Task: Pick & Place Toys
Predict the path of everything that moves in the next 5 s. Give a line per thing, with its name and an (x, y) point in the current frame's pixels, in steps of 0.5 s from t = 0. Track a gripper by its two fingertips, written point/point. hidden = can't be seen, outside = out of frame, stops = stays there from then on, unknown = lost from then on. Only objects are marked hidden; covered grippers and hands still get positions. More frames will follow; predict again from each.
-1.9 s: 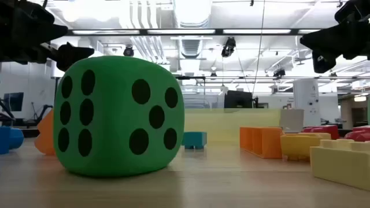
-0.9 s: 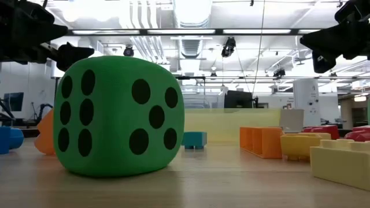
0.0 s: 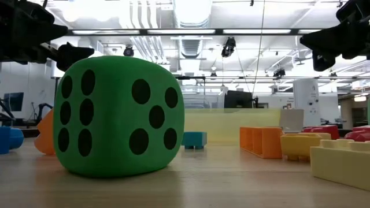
robot's left gripper: (93, 51)/(67, 31) (93, 51)/(67, 31) (94, 50)/(67, 33) (95, 38)/(72, 5) (91, 28)/outside (99, 24)/outside (99, 16)/outside (99, 17)/outside (99, 19)/outside (99, 18)/outside (98, 18)/outside
robot's right gripper: (302, 40)/(300, 41) (303, 16)/(302, 18) (290, 12)/(289, 14) (286, 7)/(285, 9) (288, 23)/(287, 25) (275, 42)/(275, 43) (271, 52)/(271, 54) (273, 63)/(274, 76) (289, 92)/(284, 97) (292, 115)/(285, 115) (295, 127)/(288, 126)

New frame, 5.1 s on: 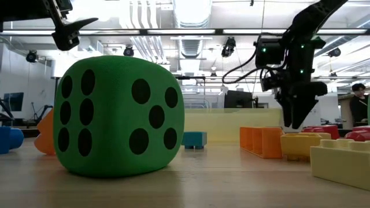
white plastic bin: (279, 122) (279, 122) (279, 122) (279, 122) (279, 122) (279, 122) (279, 122) (279, 122) (279, 122) (279, 122) (285, 115)
robot's right gripper: (296, 130)/(289, 128) (296, 137)/(289, 134) (292, 130)/(285, 128) (297, 141)/(291, 138) (297, 140)/(294, 139) (293, 132)/(292, 132) (298, 130)/(296, 131) (294, 123)/(292, 122) (287, 134)/(286, 132) (292, 140)/(290, 136) (299, 138)/(296, 138)

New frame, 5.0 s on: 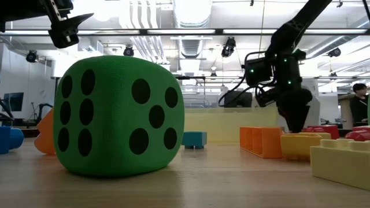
white plastic bin: (285, 115) (283, 114) (283, 114) (283, 114) (283, 114) (284, 113) (283, 114) (279, 118) (281, 120) stops
translucent yellow bin: (220, 125) (219, 125) (219, 125) (219, 125) (219, 125) (219, 125) (208, 125) stops
robot's right gripper: (299, 138)/(296, 138) (296, 136)/(296, 136) (282, 109)/(284, 113) (267, 86)/(276, 83) (283, 102)/(289, 94) (288, 99)/(289, 97) (287, 102)/(287, 102) (288, 112)/(288, 112) (289, 117)/(290, 117) (283, 115)/(285, 115) (281, 113)/(291, 112)

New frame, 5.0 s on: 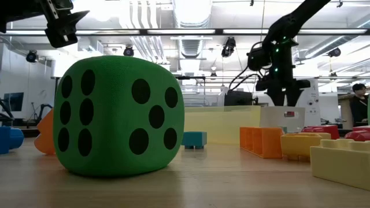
red toy brick: (320, 133) (320, 133) (320, 133) (320, 133) (320, 133) (317, 133) (298, 97) (241, 64) (233, 95) (228, 121) (230, 128)
robot's left gripper: (89, 9)/outside (91, 10)/outside (100, 21)/outside outside outside outside outside (103, 5)/outside (101, 2)/outside stops
robot's right gripper: (281, 113)/(291, 112) (280, 79)/(296, 83) (305, 91)/(329, 94) (314, 128)/(341, 129) (306, 138)/(333, 141) (308, 138)/(323, 140) (288, 96)/(300, 102) (232, 68)/(240, 73) (228, 109)/(232, 111) (231, 126)/(233, 126) (238, 139)/(239, 137)

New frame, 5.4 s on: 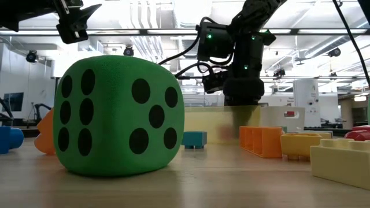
robot's right gripper: (237, 139)/(237, 138) (237, 139)/(239, 136) (219, 98)/(225, 102) (253, 96)/(254, 96) (265, 109)/(265, 109) (279, 113)/(279, 113) (290, 113)/(290, 113) (295, 110)/(295, 110) (295, 100)/(295, 100) (287, 113)/(290, 117) (299, 124)/(291, 128)

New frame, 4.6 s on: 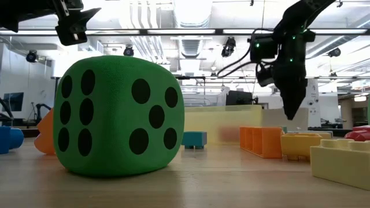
white plastic bin: (282, 122) (282, 122) (282, 122) (282, 122) (282, 122) (283, 122) (283, 122) (283, 122) (283, 122) (285, 122) (291, 122)
flat grey block: (309, 136) (309, 136) (309, 136) (309, 136) (310, 132) (307, 114) (283, 81) (276, 89) (282, 106) hidden hidden
robot's right gripper: (289, 116)/(291, 121) (300, 126)/(289, 129) (301, 133)/(286, 134) (306, 143)/(290, 141) (301, 138)/(290, 136) (295, 116)/(293, 121) (267, 73)/(275, 81) (259, 88)/(269, 89) (268, 110)/(278, 107) (275, 118)/(282, 116) (286, 121)/(290, 120)

